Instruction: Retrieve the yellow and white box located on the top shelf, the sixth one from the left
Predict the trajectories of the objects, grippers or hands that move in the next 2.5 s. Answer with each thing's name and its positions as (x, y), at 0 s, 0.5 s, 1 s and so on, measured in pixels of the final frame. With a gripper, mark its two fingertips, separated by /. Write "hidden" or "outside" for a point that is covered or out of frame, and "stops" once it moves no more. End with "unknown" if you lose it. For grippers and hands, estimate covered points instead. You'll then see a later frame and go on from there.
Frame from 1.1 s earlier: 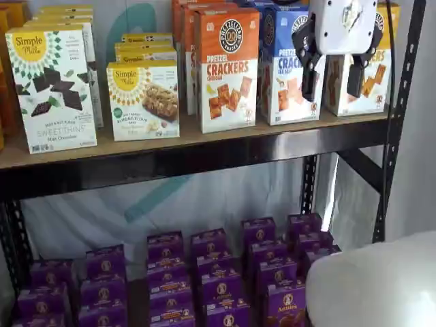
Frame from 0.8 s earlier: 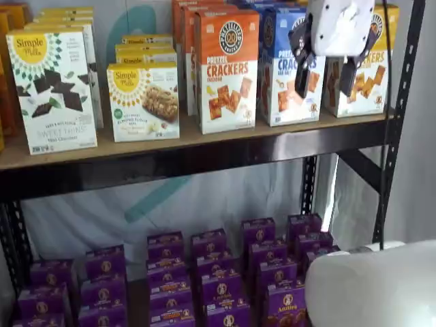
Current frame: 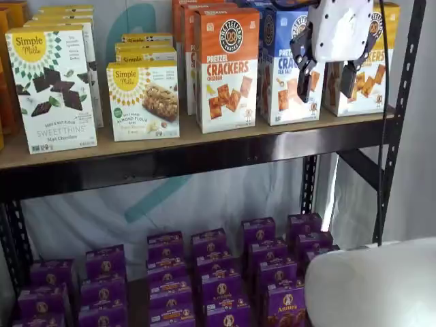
white gripper with black fingers: (304, 101)/(347, 96) (311, 102)/(352, 97) (322, 97)/(360, 93) (330, 94)/(365, 91) (338, 91)/(370, 90) (343, 89)/(373, 89)

